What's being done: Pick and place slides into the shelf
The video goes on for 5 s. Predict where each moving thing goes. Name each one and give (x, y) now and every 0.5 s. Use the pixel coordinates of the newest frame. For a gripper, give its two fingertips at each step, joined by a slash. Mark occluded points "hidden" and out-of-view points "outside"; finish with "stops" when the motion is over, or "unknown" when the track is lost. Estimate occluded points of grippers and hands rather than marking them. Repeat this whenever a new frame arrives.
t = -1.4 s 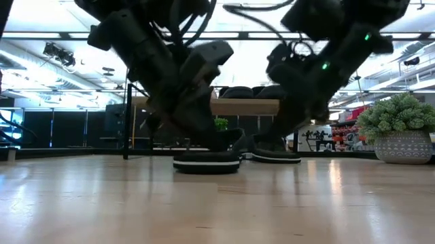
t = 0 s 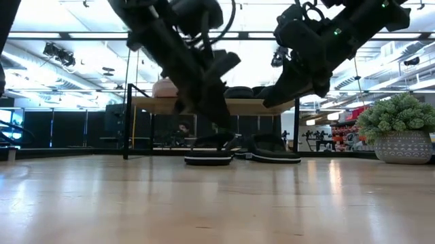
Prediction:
pink slide: (170, 88) (170, 88) (170, 88) (170, 88) (168, 76) (165, 80) (162, 87) stops
robot's left gripper: (230, 126)/(230, 126) (202, 139)/(202, 139) (204, 152)/(204, 152) (204, 150)/(204, 151) (214, 105)/(216, 105) (185, 22)/(185, 22) outside (116, 16)/(116, 14) (113, 30)/(112, 28) (111, 36)/(111, 33) (118, 54)/(118, 52)
robot's right gripper: (265, 103)/(265, 103) (268, 106)/(268, 107) (269, 108)/(270, 108) (269, 108)/(269, 108) (270, 90)/(270, 90) (297, 31)/(296, 32) (334, 23)/(334, 24) outside (374, 9)/(373, 11) (379, 21)/(377, 23) (377, 26)/(375, 28)

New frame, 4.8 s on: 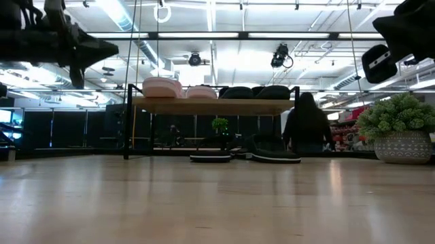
robot's left gripper: (117, 48)/(117, 46) (118, 64)/(118, 62) stops
robot's right gripper: (377, 21)/(375, 23) (377, 36)/(376, 37) stops

